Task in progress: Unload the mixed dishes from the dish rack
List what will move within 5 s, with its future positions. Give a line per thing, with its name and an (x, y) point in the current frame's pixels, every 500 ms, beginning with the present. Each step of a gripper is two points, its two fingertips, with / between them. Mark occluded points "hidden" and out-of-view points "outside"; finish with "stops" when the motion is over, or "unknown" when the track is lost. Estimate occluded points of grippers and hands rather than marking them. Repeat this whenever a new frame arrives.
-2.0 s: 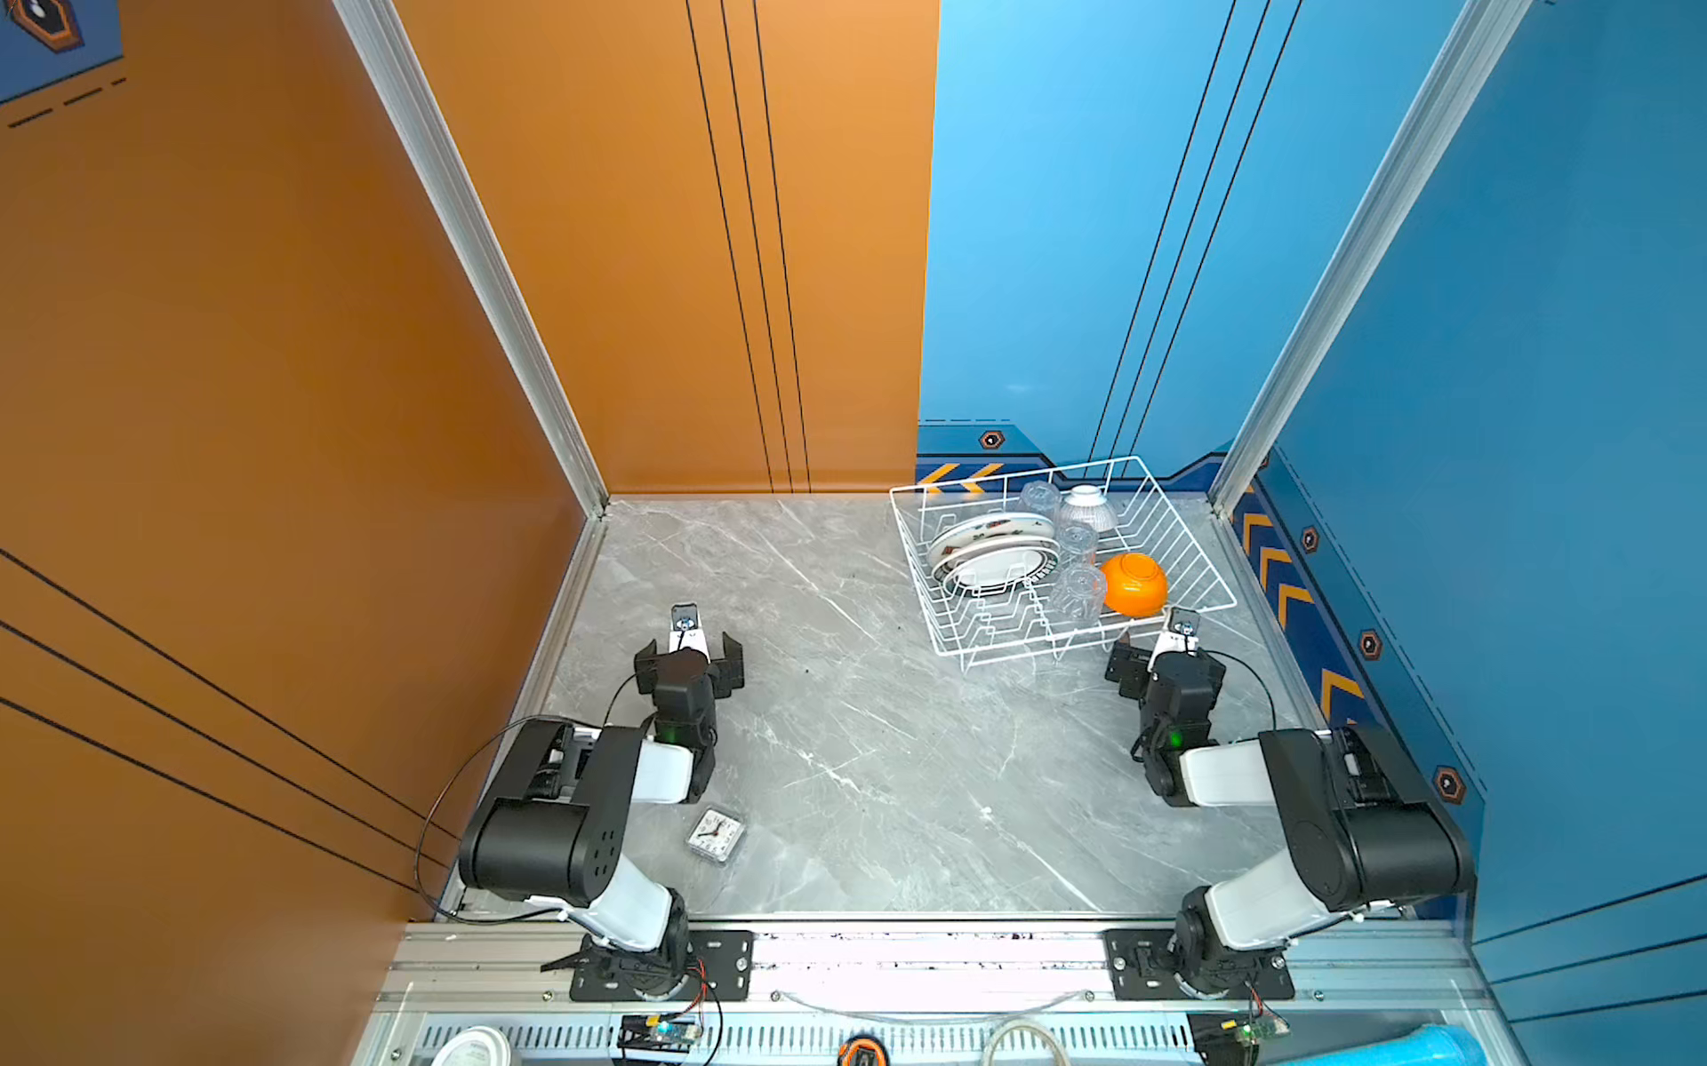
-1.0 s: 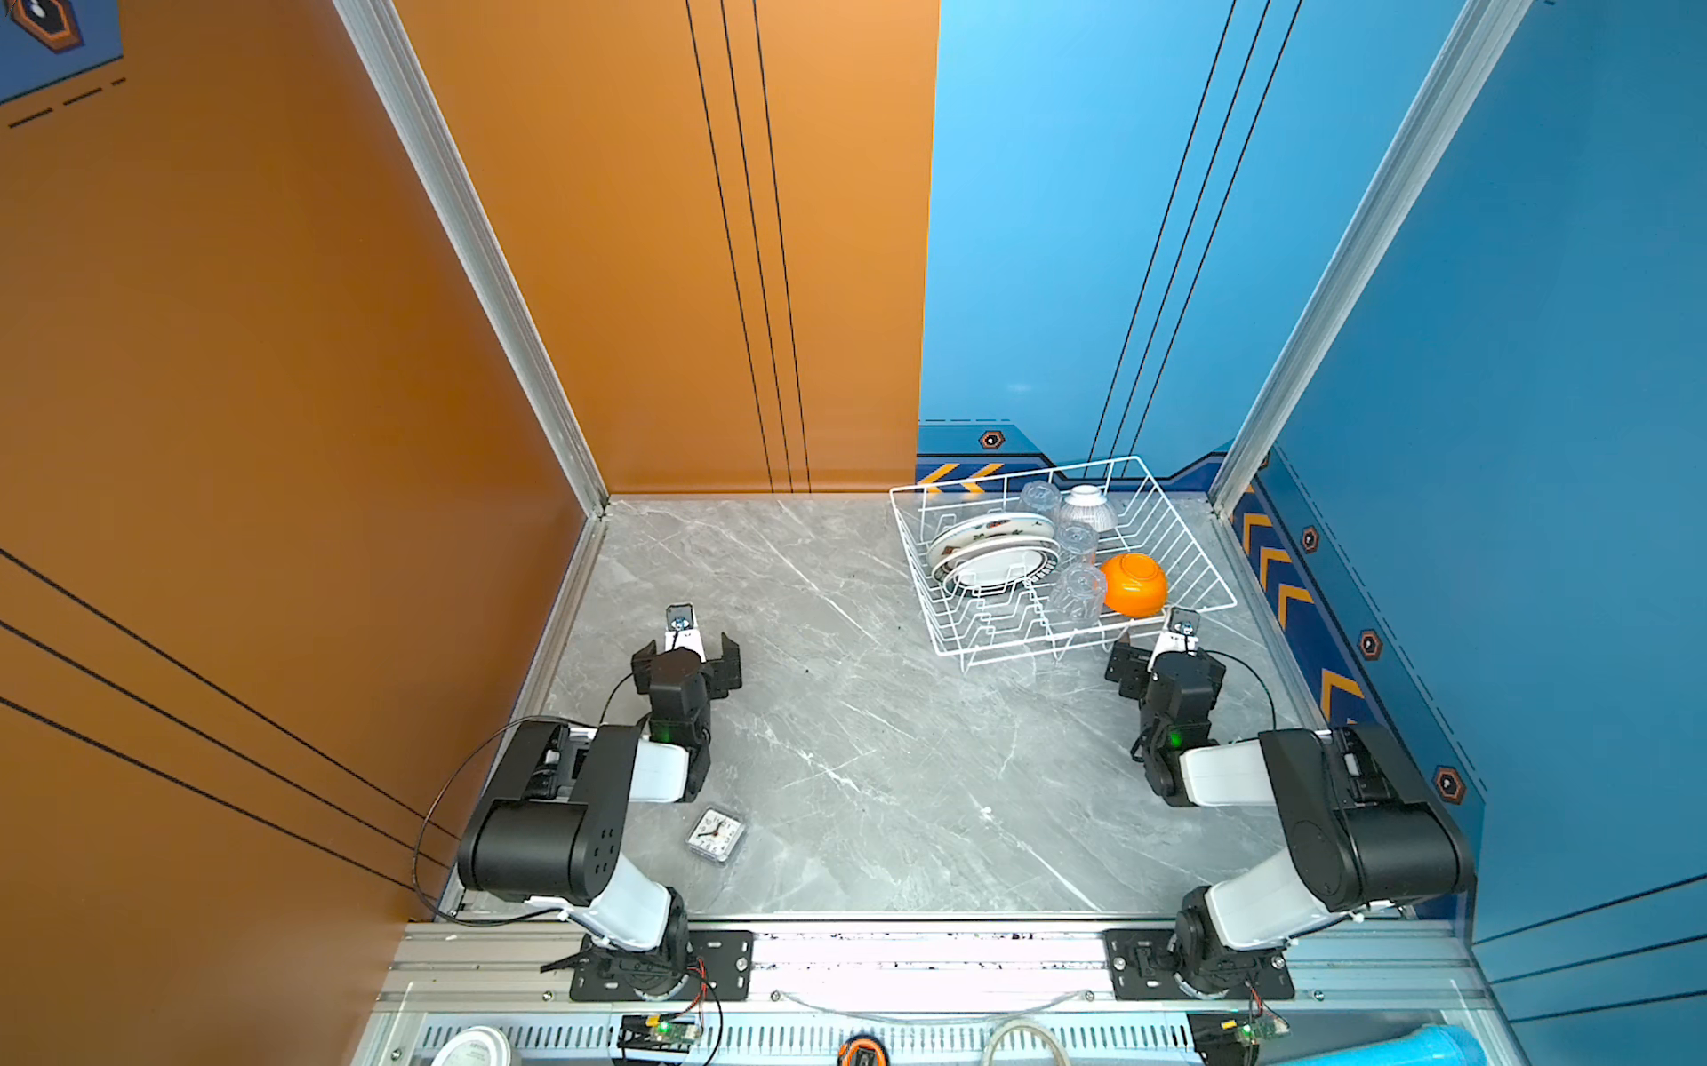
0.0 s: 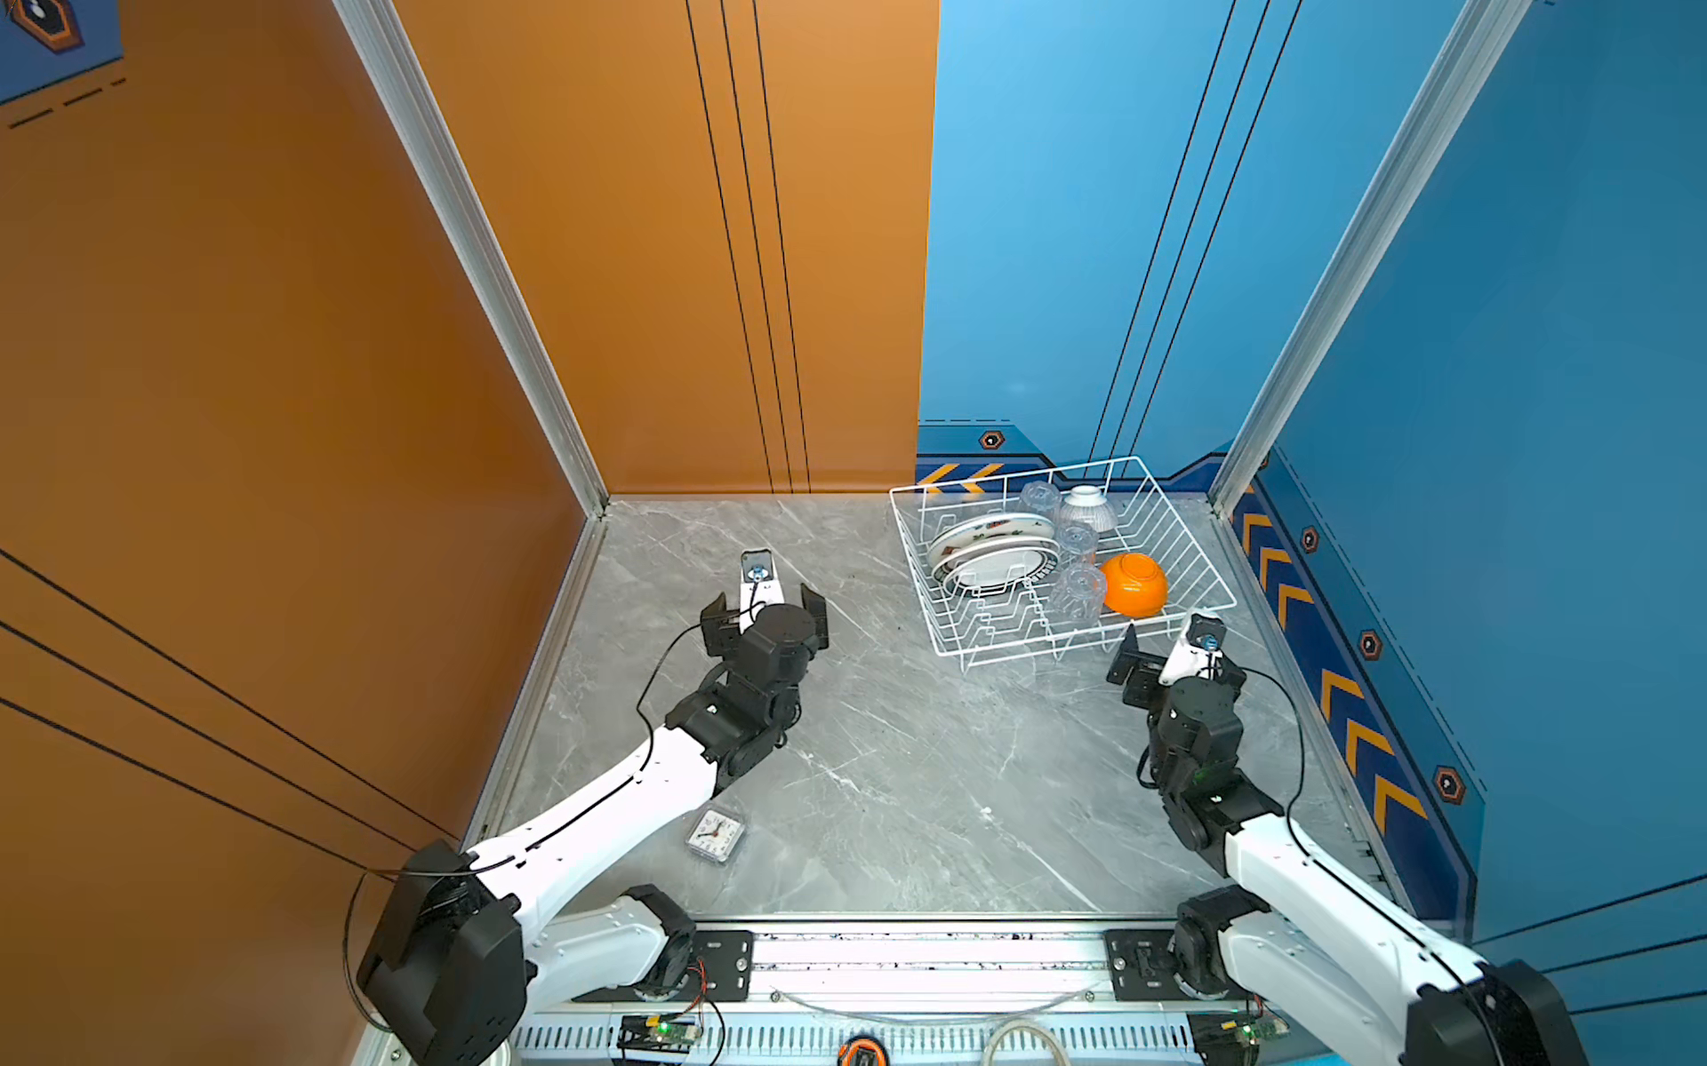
white wire dish rack: (1059, 557) (1059, 557) (1059, 557) (1059, 557) (1054, 560) (1035, 573) (992, 613) (944, 640) stops
small green-rimmed plate: (998, 562) (998, 562) (998, 562) (998, 562) (995, 562) (979, 570) (934, 610) (875, 634) stops
large green-rimmed plate: (995, 549) (995, 549) (995, 549) (995, 549) (992, 549) (976, 557) (934, 597) (880, 621) stops
white plate with red fruit pattern: (990, 538) (990, 538) (990, 538) (990, 538) (990, 538) (974, 546) (931, 584) (878, 608) stops
orange bowl: (1134, 584) (1134, 584) (1134, 584) (1134, 584) (1131, 589) (1115, 605) (1080, 645) (1032, 680) stops
white bowl: (1085, 509) (1085, 509) (1085, 509) (1085, 509) (1088, 512) (1080, 525) (1051, 560) (1008, 581) stops
clear glass: (1040, 504) (1040, 504) (1040, 504) (1040, 504) (1040, 506) (1032, 517) (995, 554) (952, 576) (952, 576) (952, 576) hidden
clear glass: (1072, 541) (1072, 541) (1072, 541) (1072, 541) (1072, 544) (1062, 557) (1024, 597) (974, 624) hidden hidden hidden
clear glass: (1077, 589) (1077, 589) (1077, 589) (1077, 589) (1072, 592) (1054, 605) (1016, 648) (963, 680) stops
robot's left gripper: (730, 597)/(801, 587) (826, 611)/(892, 609) (888, 607)/(940, 606) (924, 614)/(950, 613) (924, 613)/(933, 612) (903, 620)/(906, 619) (857, 668)/(860, 667) (796, 692)/(804, 690) (739, 691)/(803, 677) stops
robot's right gripper: (1132, 629)/(1208, 647) (1122, 645)/(1194, 664) (1091, 654)/(1155, 676) (1095, 659)/(1157, 680) (1094, 673)/(1157, 696) (1065, 669)/(1129, 685) (1015, 676)/(1080, 668) (956, 691)/(1016, 664) (936, 687)/(989, 659) (922, 664)/(954, 646) (918, 658)/(939, 643)

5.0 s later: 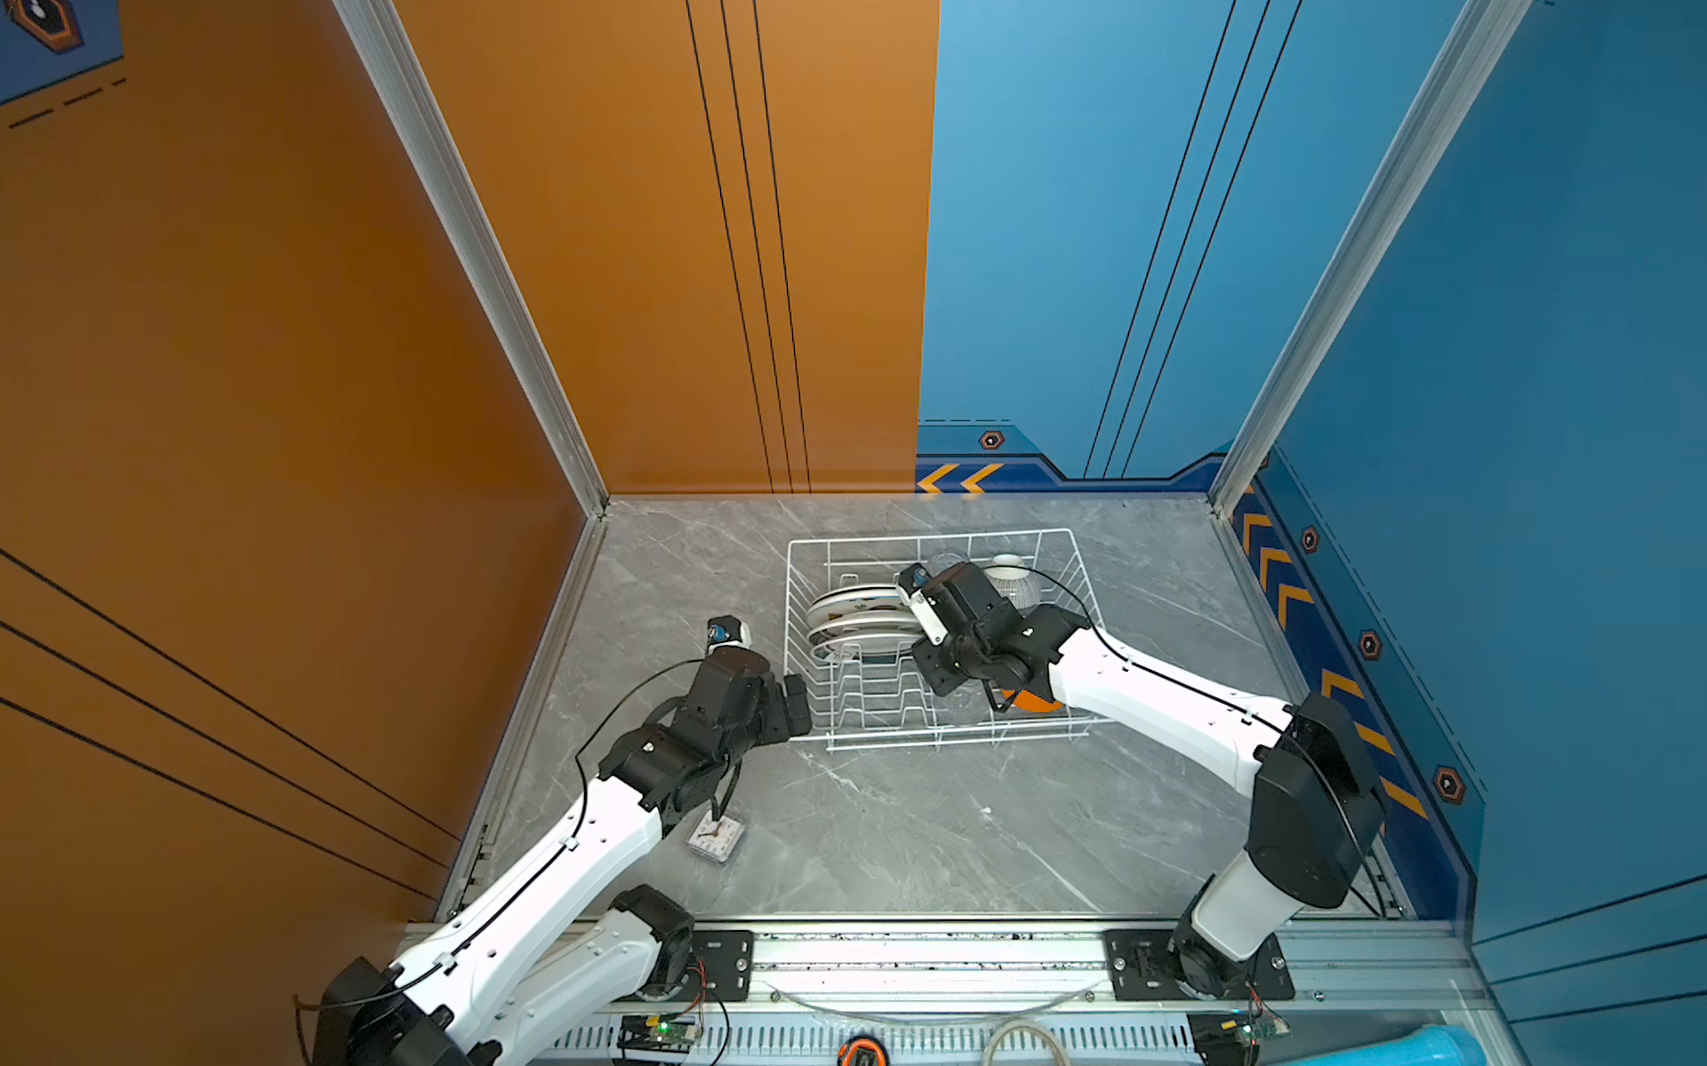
small green-rimmed plate: (875, 634) (872, 634) (868, 632) (867, 625) (868, 616) (868, 605) (876, 588) (891, 568) (907, 549) stops
robot's left gripper: (740, 696)/(805, 684) (741, 696)/(805, 684) (743, 696)/(807, 684) (745, 698)/(810, 686) (748, 695)/(812, 683) (761, 670)/(825, 659) (775, 654)/(838, 644) (788, 630)/(849, 622) (801, 582)/(860, 572) (811, 550)/(860, 544) (840, 536)/(865, 535)
robot's right gripper: (918, 658)/(939, 643) (908, 652)/(928, 633) (908, 641)/(917, 630) (914, 628)/(918, 623) (923, 616)/(926, 612) (921, 607)/(924, 604) (929, 600)/(932, 598) (952, 582)/(955, 581) (964, 572)/(967, 571) stops

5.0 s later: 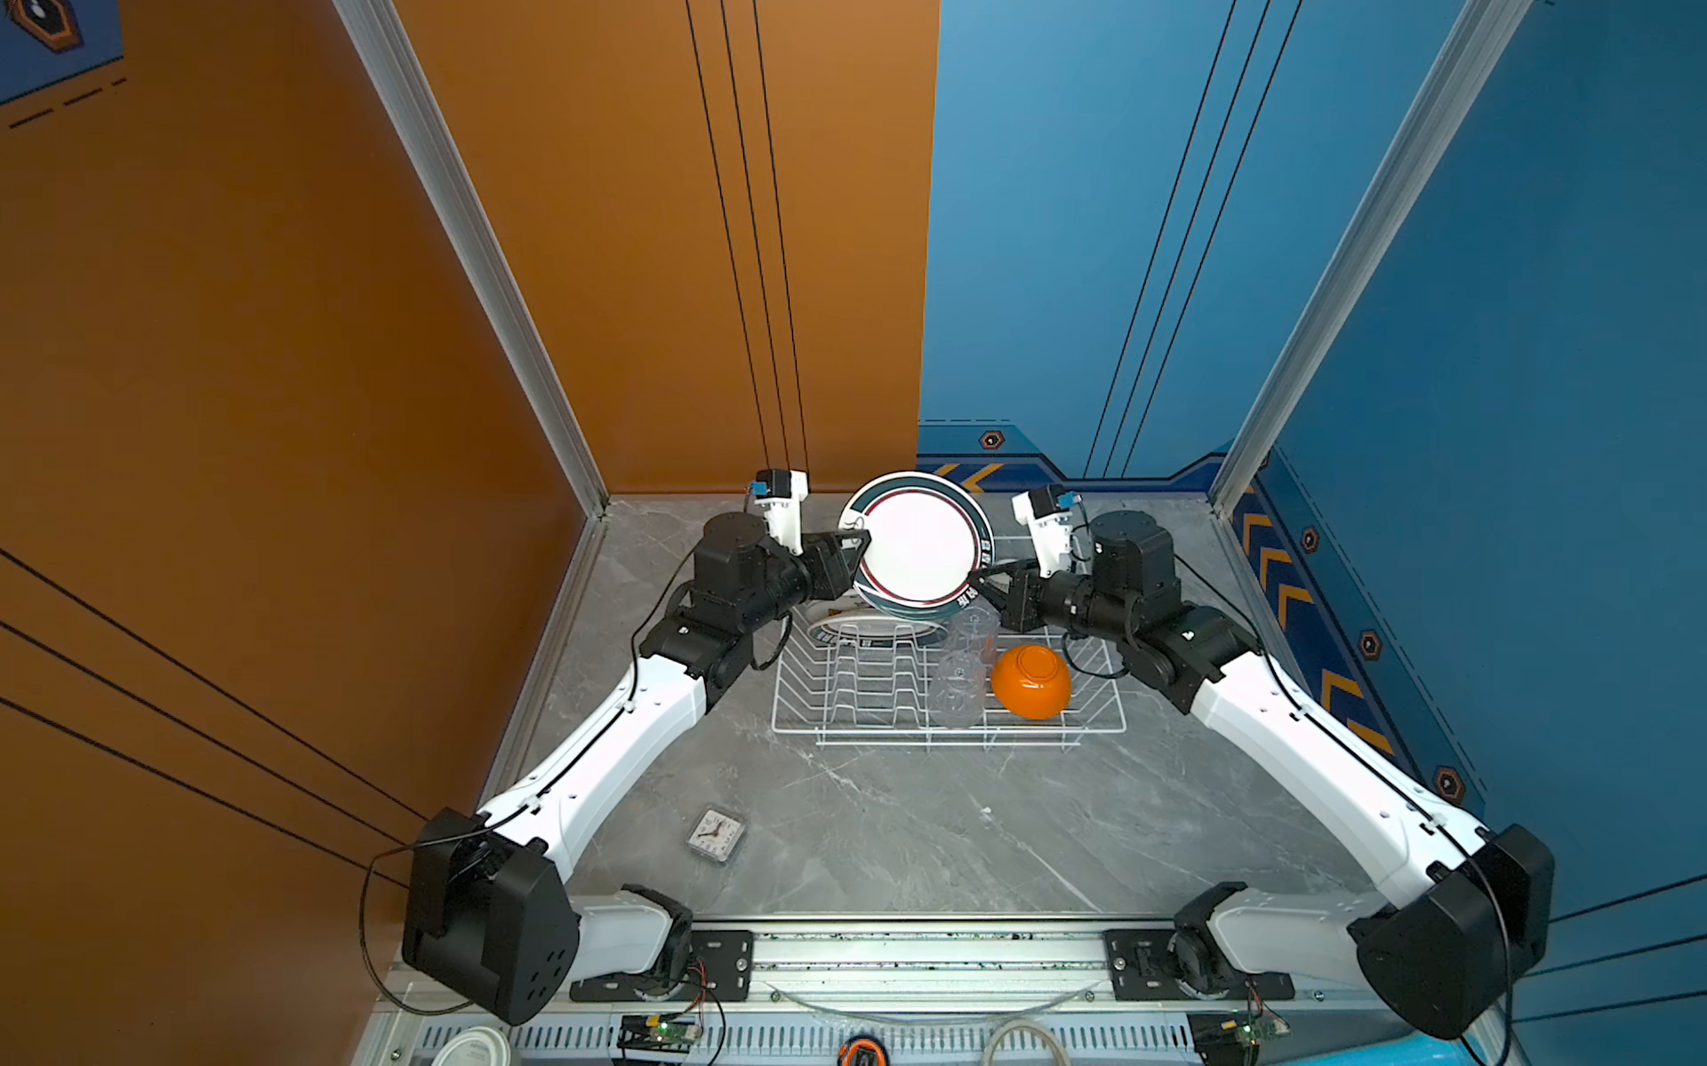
small green-rimmed plate: (918, 541) (926, 533) (926, 528) (926, 539) (924, 540) (908, 530) (883, 518) (832, 498) (780, 558) (728, 617) (702, 656)
robot's left gripper: (841, 536)/(865, 535) (859, 531)/(862, 531) (859, 527)/(861, 527) (863, 531)/(865, 531) (864, 529)/(865, 529) (848, 524)/(849, 523) (827, 517)/(829, 517) (774, 506)/(776, 505) (651, 587)/(652, 586) (649, 653)/(650, 651) (661, 670)/(662, 668)
robot's right gripper: (970, 577)/(973, 576) (977, 567)/(979, 567) (977, 560)/(981, 560) (961, 572)/(978, 574) (954, 572)/(980, 573) (952, 573)/(983, 572) (962, 578)/(1005, 573) (962, 581)/(1009, 575) (968, 597)/(1016, 590) (963, 636)/(1014, 623) (965, 653)/(1018, 640)

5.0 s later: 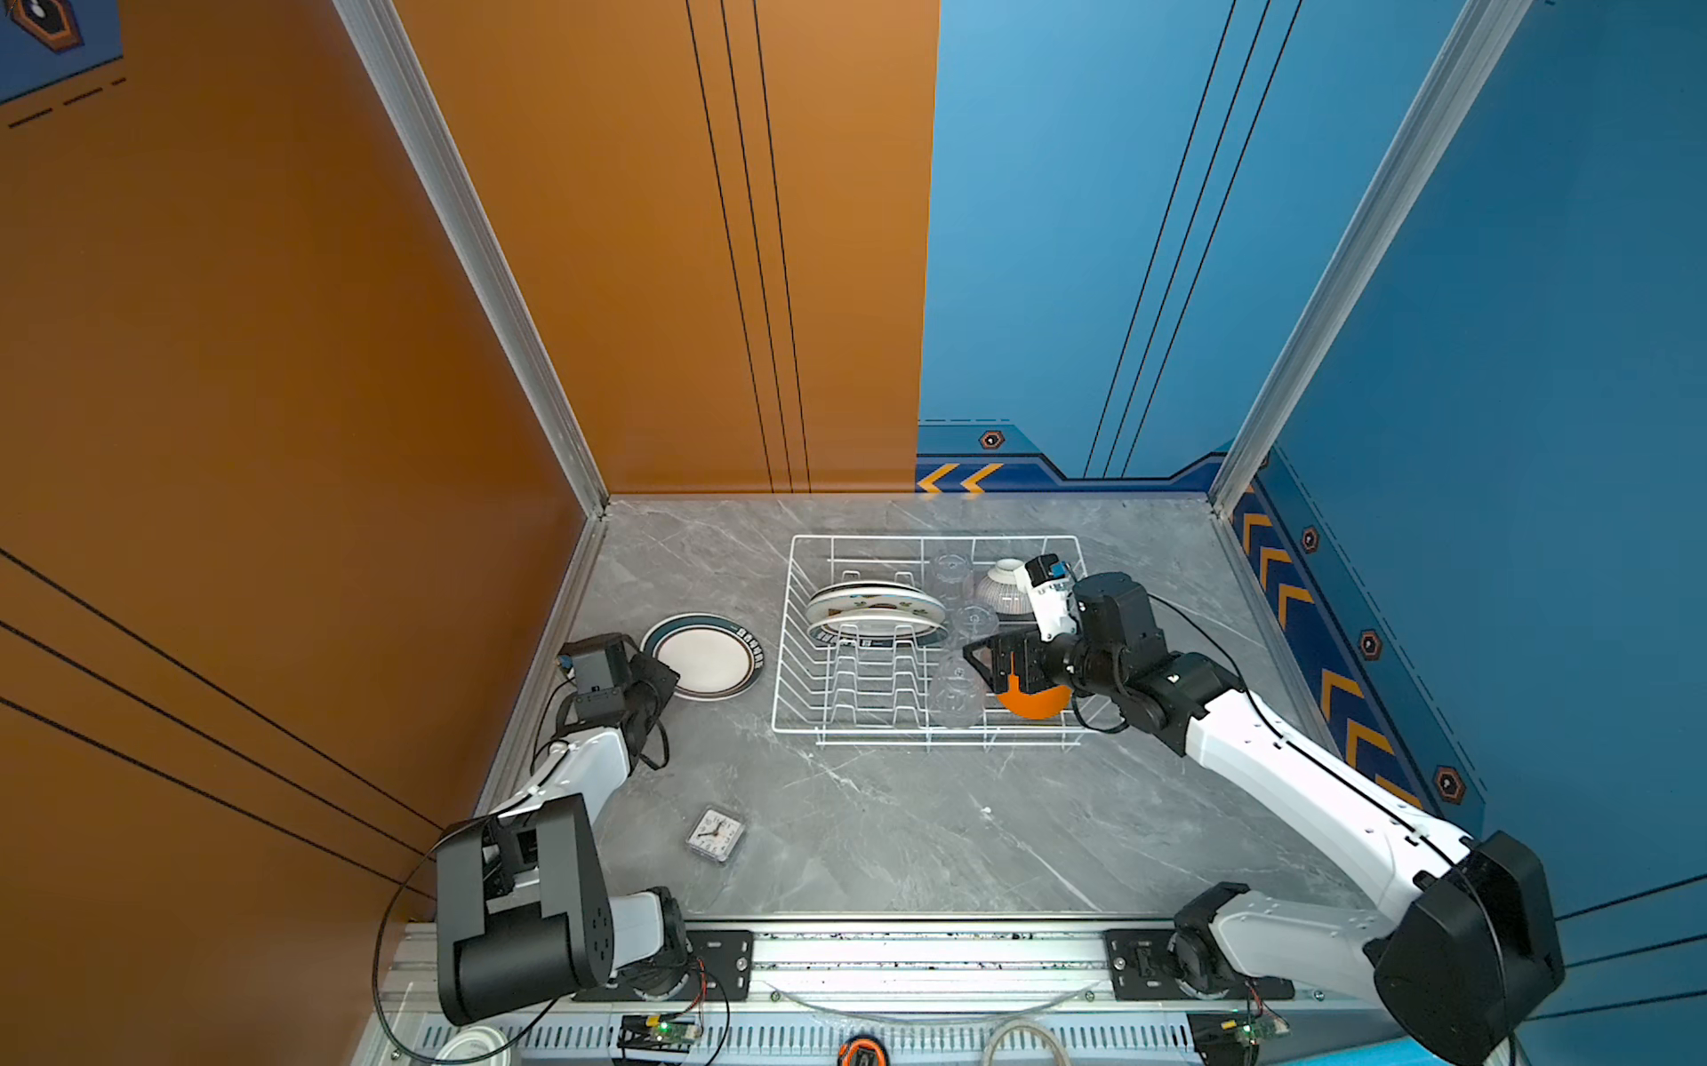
robot's left gripper: (661, 671)/(662, 669) (665, 691)/(680, 664) (669, 705)/(699, 657) (680, 672)/(733, 637) (689, 640)/(747, 613) (695, 629)/(752, 602) (706, 627)/(763, 601) (719, 625)/(777, 604) stops
robot's right gripper: (966, 652)/(1019, 639) (951, 667)/(1005, 651) (959, 673)/(1016, 653) (990, 649)/(1050, 636) (987, 646)/(1047, 635) (967, 669)/(1026, 650) (945, 672)/(994, 647) (915, 638)/(947, 615) (900, 635)/(919, 616) (902, 620)/(909, 611) (907, 618)/(909, 616)

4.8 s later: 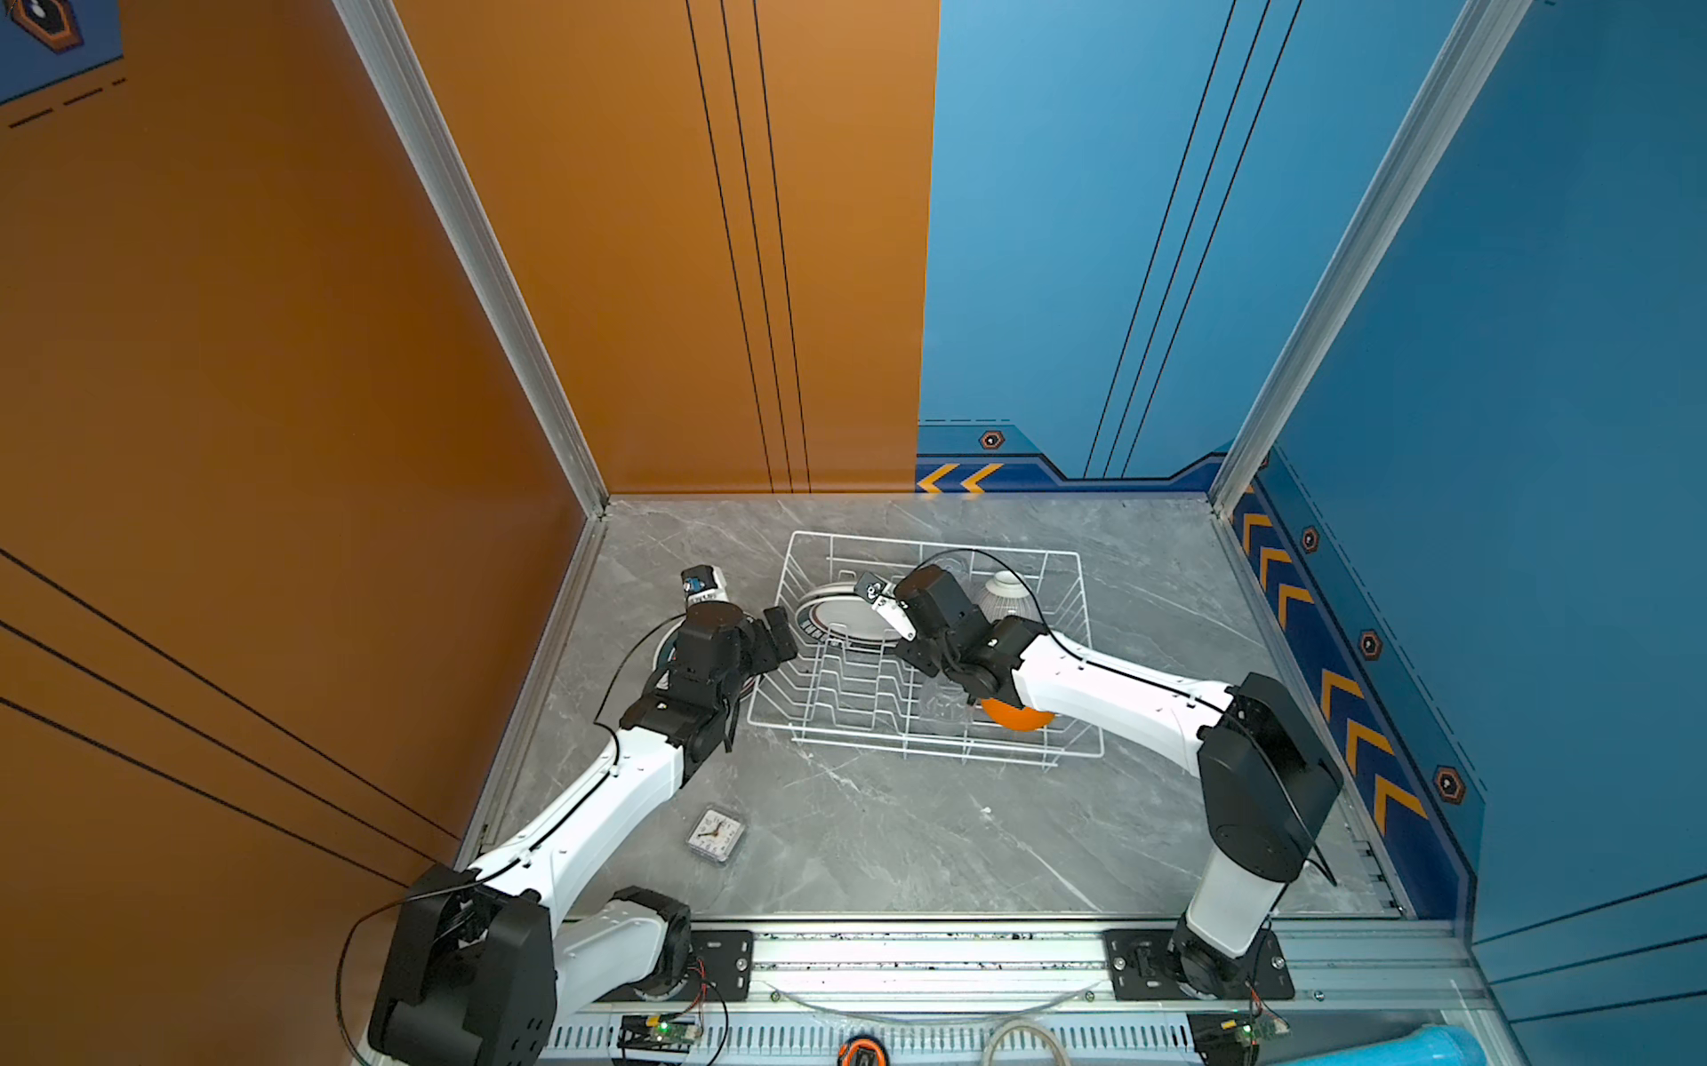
large green-rimmed plate: (862, 618) (862, 611) (859, 602) (865, 590) (881, 577) (890, 570) (894, 566) (899, 559) (899, 557) (849, 533) (762, 521)
robot's left gripper: (725, 627)/(784, 608) (725, 626)/(784, 607) (723, 624)/(782, 605) (740, 623)/(797, 607) (782, 599)/(833, 596) (797, 586)/(833, 589) (817, 575)/(834, 577) (835, 575)/(837, 576) (834, 574)/(836, 574) (790, 560)/(792, 559) (734, 554)/(735, 553)
robot's right gripper: (913, 615)/(915, 613) (912, 618)/(913, 616) (920, 594)/(922, 592) (932, 585)/(934, 583) (938, 597)/(940, 595) (954, 591)/(956, 590) (954, 588)/(956, 587) (962, 577)/(965, 576) (946, 581)/(969, 572) (937, 588)/(964, 576) (950, 604)/(977, 590)

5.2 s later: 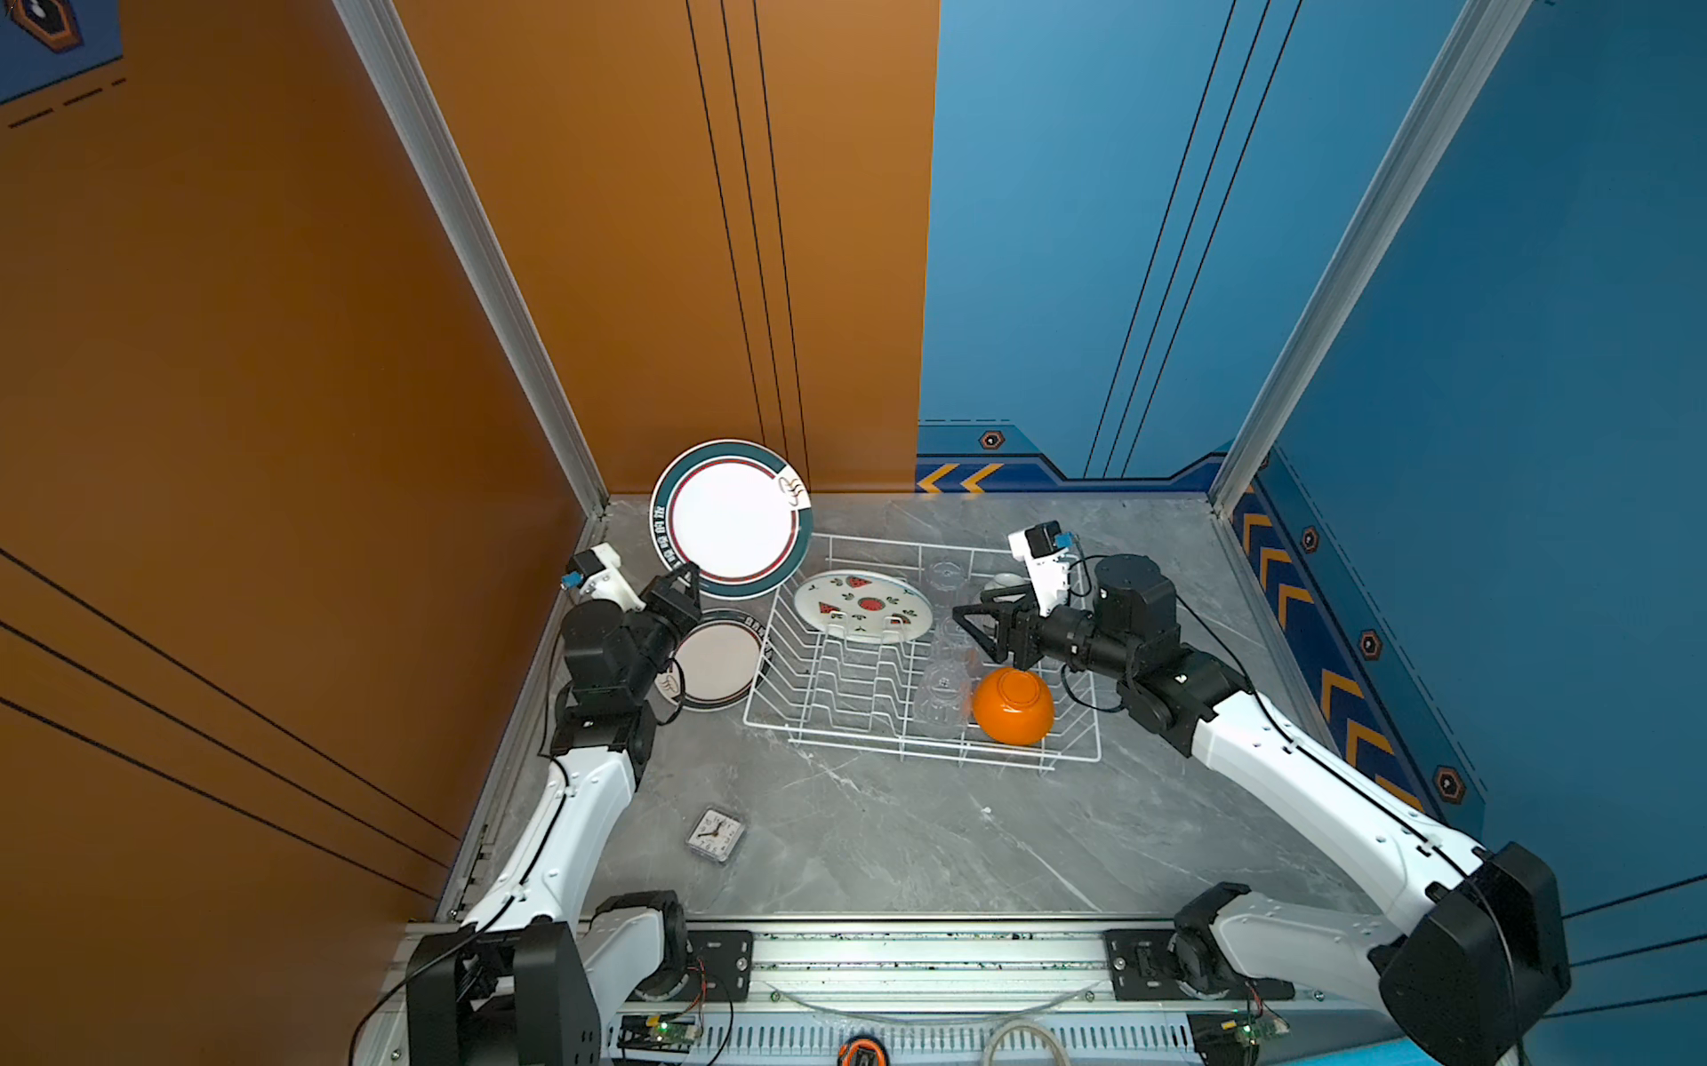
large green-rimmed plate: (731, 520) (677, 592) (674, 643) (698, 652) (711, 658) stops
robot's left gripper: (692, 566)/(692, 565) (630, 632)/(631, 630) (643, 680)/(644, 678) (670, 683)/(671, 681) (671, 699)/(684, 675) (658, 696)/(691, 648) (675, 686)/(723, 650) (672, 684)/(726, 653) (675, 685)/(730, 655) stops
robot's right gripper: (955, 612)/(981, 598) (961, 622)/(986, 606) (964, 638)/(990, 622) (961, 648)/(989, 632) (960, 656)/(989, 641) (928, 662)/(961, 640) (892, 634)/(925, 608) (882, 613)/(912, 587) (883, 605)/(907, 582) stops

